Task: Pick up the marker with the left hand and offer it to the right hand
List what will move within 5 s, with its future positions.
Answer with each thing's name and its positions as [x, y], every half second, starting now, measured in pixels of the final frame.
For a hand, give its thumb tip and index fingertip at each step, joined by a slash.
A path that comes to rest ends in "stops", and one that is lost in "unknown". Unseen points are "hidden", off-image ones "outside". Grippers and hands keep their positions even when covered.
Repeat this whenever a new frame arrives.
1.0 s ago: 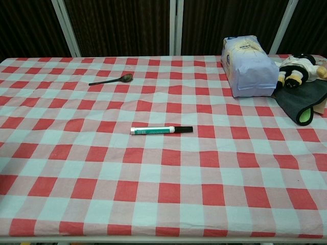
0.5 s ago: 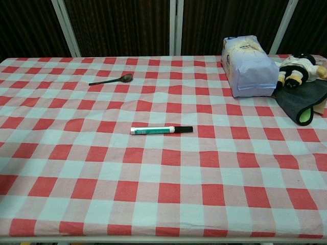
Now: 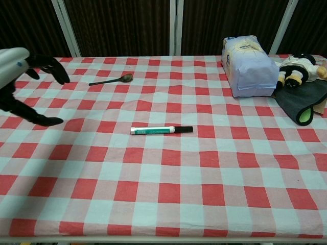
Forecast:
green and white marker: [158, 130] [158, 130] [158, 130] [158, 130] [159, 130] [166, 123] [182, 110] [195, 108] stops
black marker cap: [183, 130] [183, 130] [183, 130] [183, 130] [184, 128] [191, 120] [208, 104] [221, 103] stops
left robot hand: [62, 121]/[68, 82] [141, 138]/[145, 112] [144, 137]/[147, 118] [140, 137]/[144, 123] [141, 137]/[143, 125] [147, 132]/[148, 122] [163, 121]/[163, 110] [174, 120]/[173, 109] stops
right robot hand: outside outside outside outside outside outside outside [277, 106]/[260, 75] [235, 106]/[220, 85] [225, 108]/[215, 93] [220, 108]/[214, 98]

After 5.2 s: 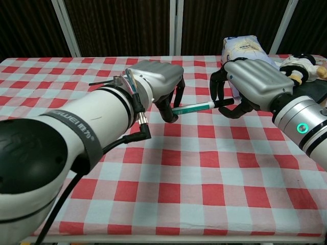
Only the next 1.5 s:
green and white marker: [198, 107] [190, 107] [160, 114] [138, 124]
black marker cap: [224, 103] [228, 102] [244, 110] [250, 124]
left robot hand: [176, 118]/[175, 107] [169, 117]/[168, 107] [141, 123]/[142, 113] [121, 133]/[122, 123]
right robot hand: [220, 108]/[214, 100] [224, 107]/[219, 99] [240, 115]/[235, 106] [247, 129]/[242, 120]

